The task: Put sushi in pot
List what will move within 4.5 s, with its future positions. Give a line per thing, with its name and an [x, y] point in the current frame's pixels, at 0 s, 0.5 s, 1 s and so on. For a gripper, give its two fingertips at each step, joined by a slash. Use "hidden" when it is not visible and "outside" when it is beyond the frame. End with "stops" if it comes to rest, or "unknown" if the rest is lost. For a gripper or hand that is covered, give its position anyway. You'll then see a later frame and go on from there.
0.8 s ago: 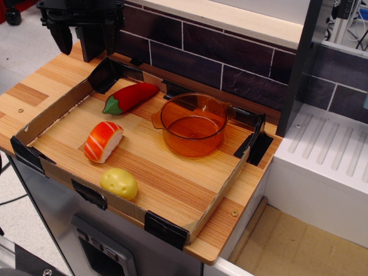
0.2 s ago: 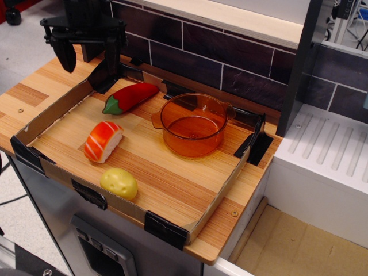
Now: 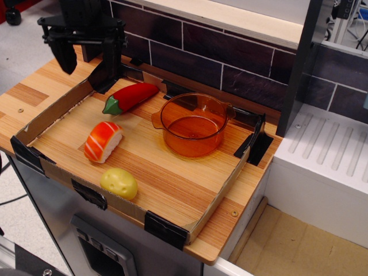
salmon sushi piece: [103, 142] [103, 142] [103, 142] [103, 142] [103, 126] [131, 98] [175, 94] [190, 103] [185, 116] [182, 122]
black robot gripper: [69, 74]/[112, 76] [75, 102]/[117, 110] [82, 124]/[124, 133] [84, 141]/[125, 154] [87, 130]/[121, 139] [115, 103]/[148, 110] [158, 102]/[191, 109] [172, 111]/[205, 115] [170, 117]/[210, 123] [165, 99]/[212, 105]

